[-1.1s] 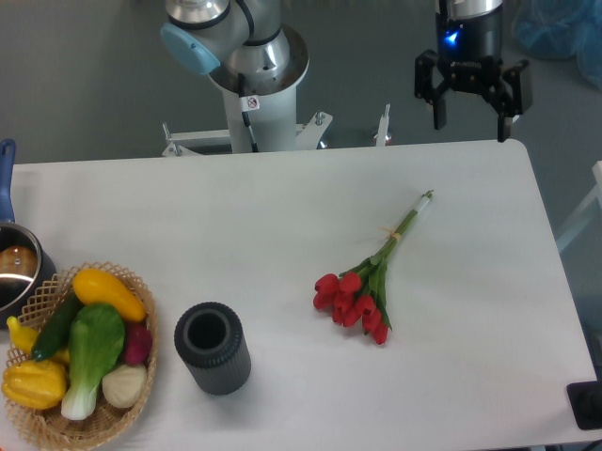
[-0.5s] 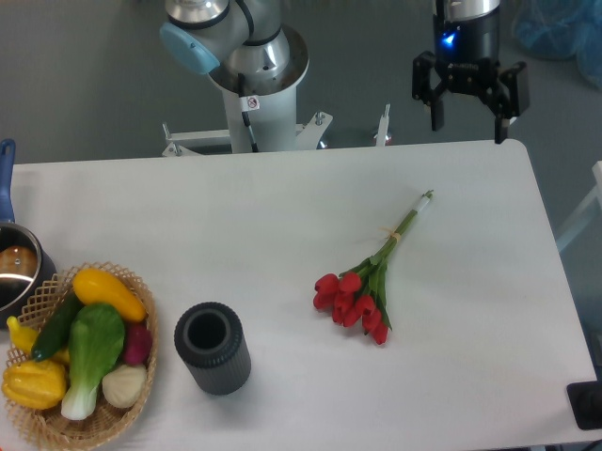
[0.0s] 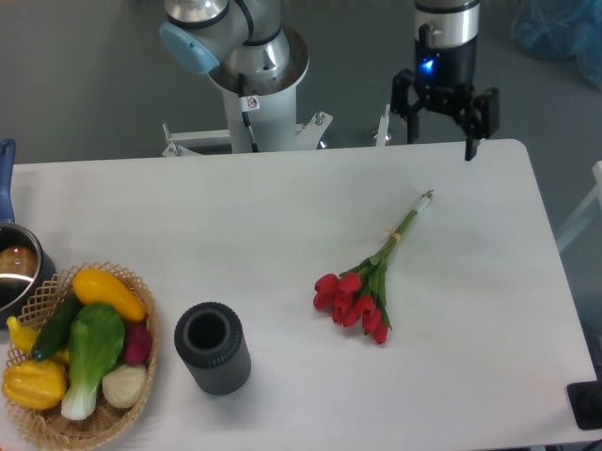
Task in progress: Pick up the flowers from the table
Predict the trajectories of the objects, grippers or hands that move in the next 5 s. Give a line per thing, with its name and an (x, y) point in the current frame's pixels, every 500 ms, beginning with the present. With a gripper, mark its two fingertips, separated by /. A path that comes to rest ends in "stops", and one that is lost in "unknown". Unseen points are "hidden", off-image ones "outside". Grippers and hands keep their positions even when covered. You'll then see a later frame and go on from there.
gripper: (465, 159)/(413, 142) (441, 189)/(394, 166) (437, 217)/(393, 191) (441, 224)/(401, 195) (432, 240)/(392, 212) (420, 245)/(379, 219) (419, 248)/(376, 225) (411, 257)/(370, 232) (402, 260)/(363, 236) (399, 260)/(361, 236) (395, 260)/(363, 240)

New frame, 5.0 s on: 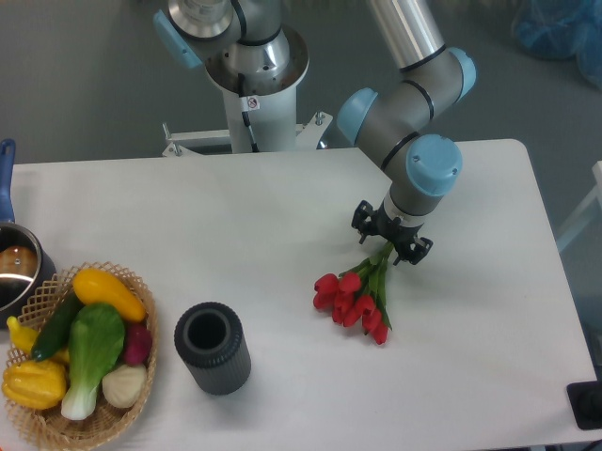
bouquet of red tulips: (371, 274) (369, 273) (370, 274) (374, 275) (384, 278) (400, 294) (396, 303) (379, 289) (387, 281) (395, 272) (400, 267)
gripper: (395, 260)/(363, 240) (390, 259)/(367, 244) (386, 256)/(373, 248) (387, 254)/(381, 250) (398, 249)/(393, 245) (417, 273)/(410, 270) (405, 299)/(396, 296) (381, 289)/(372, 286) (389, 281)/(379, 277) (398, 276)/(388, 273) (398, 271)/(388, 267)

